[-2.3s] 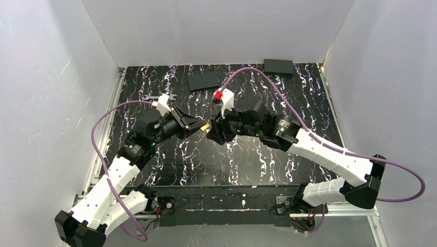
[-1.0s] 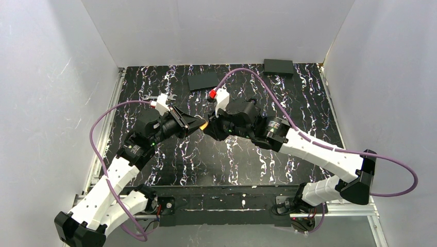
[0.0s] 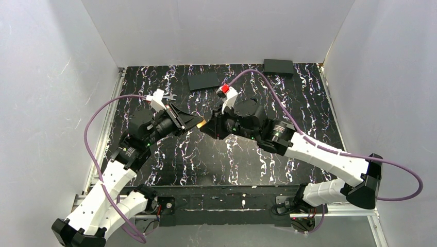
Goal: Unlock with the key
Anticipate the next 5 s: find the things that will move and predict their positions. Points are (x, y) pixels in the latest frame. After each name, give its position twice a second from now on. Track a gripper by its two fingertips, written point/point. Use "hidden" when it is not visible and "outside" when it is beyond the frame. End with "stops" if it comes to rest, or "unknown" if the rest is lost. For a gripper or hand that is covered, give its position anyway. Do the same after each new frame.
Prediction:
robot's left gripper: (202, 120)/(202, 120) (203, 119)/(204, 119) (203, 118)/(204, 118) (205, 122)/(205, 122) (204, 122)/(204, 122) (205, 123)/(205, 123) (203, 121)/(203, 120) (203, 120)/(203, 120) (199, 123)/(203, 122) (192, 125)/(199, 123) (192, 124)/(198, 121)
robot's right gripper: (201, 127)/(203, 126) (202, 126)/(204, 125) (203, 125)/(205, 124) (211, 123)/(218, 120) (206, 125)/(208, 122) (202, 126)/(202, 125) (202, 127)/(202, 125) (202, 126)/(201, 125) (201, 128)/(201, 128) (202, 131)/(202, 131) (203, 134)/(203, 134)

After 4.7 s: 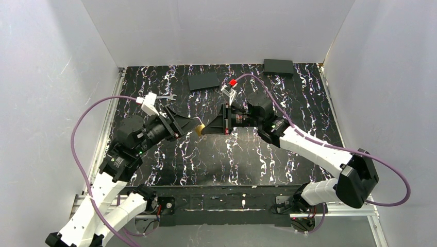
brass padlock: (199, 128) (199, 131) (198, 134) (195, 141) (196, 141) (193, 136) (192, 135) (189, 134) (187, 136) (187, 133) (192, 131)
small silver key: (203, 134) (203, 137) (202, 138) (199, 146) (199, 145) (198, 142) (196, 142) (195, 142) (192, 143) (191, 139) (196, 137)
robot's left gripper: (191, 124)/(198, 122) (193, 124)/(199, 121) (198, 126)/(201, 124) (187, 135)/(200, 127) (177, 124)/(187, 131) (183, 119)/(187, 129) (186, 117)/(187, 127) (192, 119)/(192, 122) (189, 121)/(190, 121) (184, 122)/(188, 119) (176, 133)/(189, 124)
robot's right gripper: (202, 131)/(202, 131) (203, 135)/(203, 134) (201, 136)/(201, 136) (200, 145)/(200, 144) (200, 140)/(200, 139) (197, 136)/(197, 136) (194, 136)/(194, 136) (192, 136)/(192, 136) (190, 136)/(190, 136) (192, 133)/(192, 132) (198, 136)/(198, 135)

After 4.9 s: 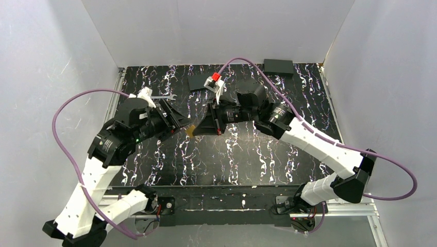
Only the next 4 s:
brass padlock: (190, 130) (198, 137) (204, 135) (210, 129) (211, 129) (214, 125) stops
small silver key: (194, 136) (201, 142) (207, 141) (212, 135) (211, 135) (214, 130) stops
robot's left gripper: (181, 127)/(190, 121) (172, 135)/(186, 126) (159, 133)/(178, 126) (147, 142)/(169, 141) (150, 140)/(171, 140) (152, 138)/(173, 139) stops
robot's right gripper: (194, 132)/(194, 132) (201, 139)/(201, 139) (208, 136)/(209, 136) (215, 130)/(215, 130) (211, 128)/(211, 128) (213, 126)/(215, 126) (213, 121)/(225, 123) (225, 103)/(241, 102) (258, 99)/(275, 99)

